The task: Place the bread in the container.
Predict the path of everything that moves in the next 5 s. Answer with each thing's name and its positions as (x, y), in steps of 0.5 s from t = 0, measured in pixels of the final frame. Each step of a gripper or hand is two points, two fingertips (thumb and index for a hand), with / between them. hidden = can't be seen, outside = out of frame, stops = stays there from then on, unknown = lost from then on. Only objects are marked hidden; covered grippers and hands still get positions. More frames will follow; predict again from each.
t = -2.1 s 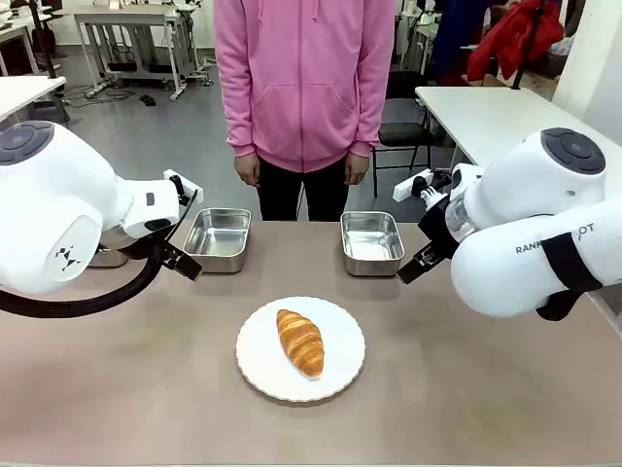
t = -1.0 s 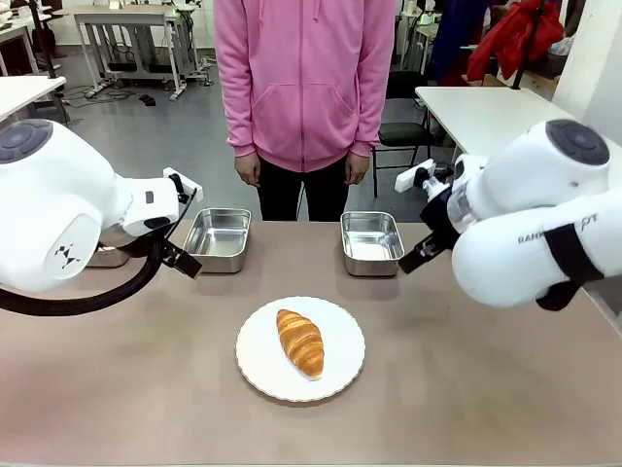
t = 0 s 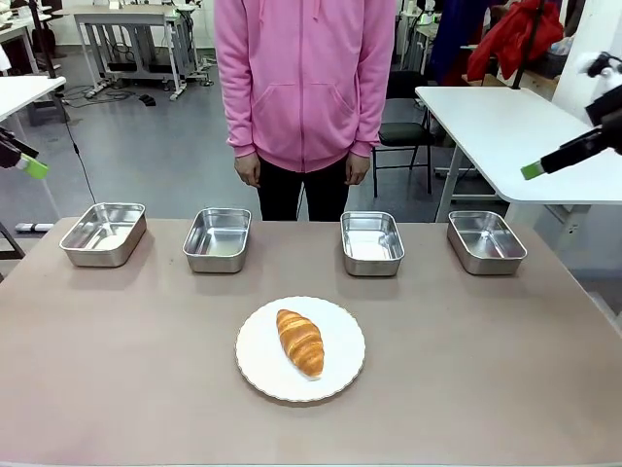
robot's left gripper: (44, 174)/(37, 157) (35, 173)/(27, 156) (21, 164)/(12, 147) (2, 139)/outside outside outside stops
robot's right gripper: (551, 164)/(524, 175) (555, 166)/(528, 178) (564, 152)/(536, 164) (565, 135)/(538, 145) stops

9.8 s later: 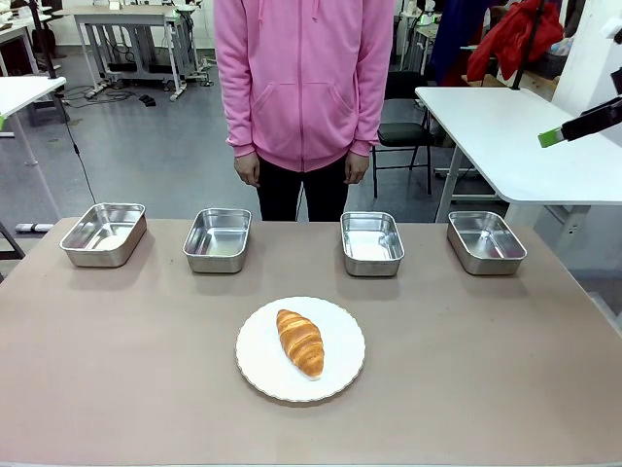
hand on the left: (258, 182)/(257, 187) (257, 182)/(256, 187) (257, 182)/(256, 187) (257, 182)/(256, 187) (257, 182)/(256, 187) (253, 187)/(252, 198) (239, 190)/(231, 200) (236, 193)/(227, 203) (238, 195)/(228, 205) stops
hand on the right: (346, 180)/(348, 184) (346, 181)/(348, 185) (346, 181)/(348, 185) (346, 181)/(348, 185) (346, 181)/(348, 185) (348, 181)/(350, 185) (355, 180)/(356, 184) (367, 182)/(368, 186) (379, 184)/(380, 188) (391, 186)/(392, 190) (387, 185)/(388, 189)

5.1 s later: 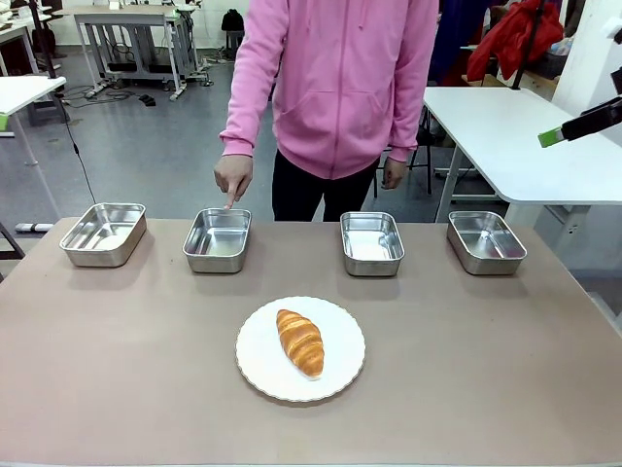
hand on the right: (385, 185)/(386, 189) (353, 181)/(354, 185) (347, 179)/(349, 183) stops
robot's left gripper: (6, 122)/outside (114, 153)/(83, 152) (237, 255)/(192, 246) (278, 260)/(228, 263) (285, 266)/(235, 267) (292, 291)/(239, 301) (310, 304)/(261, 323) (318, 315)/(271, 334) (323, 331)/(277, 349) (323, 340)/(283, 354) (317, 343)/(287, 351)

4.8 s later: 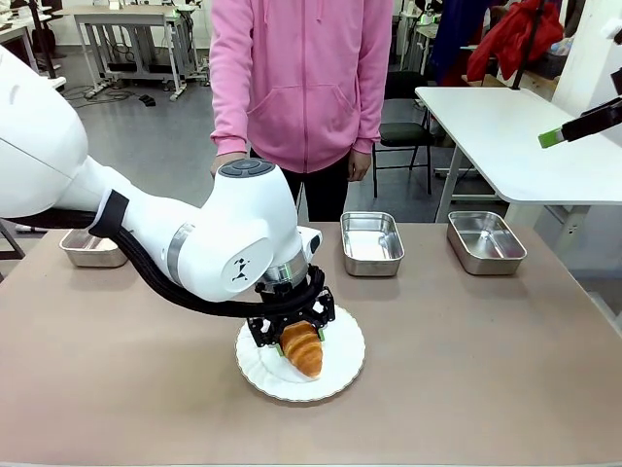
croissant: (300, 343) (301, 341) (285, 303) (253, 251) (223, 222) (212, 223) (216, 227) (222, 229) (222, 235) (221, 241) (221, 242)
hand on the left: (237, 199)/(229, 208) (237, 199)/(229, 208) outside outside (238, 198)/(229, 208) (238, 198)/(229, 208) (238, 198)/(229, 208) (238, 195)/(229, 205) (236, 186)/(227, 197) (235, 177)/(225, 188) (242, 176)/(236, 184)
robot's left gripper: (316, 343)/(289, 352) (315, 343)/(291, 350) (312, 322)/(287, 329) (274, 255)/(249, 257) (234, 219)/(213, 220) (228, 229)/(209, 228) (231, 228)/(210, 227) (242, 219)/(208, 217) (241, 219)/(209, 218) (246, 216)/(214, 215) (236, 200)/(198, 199)

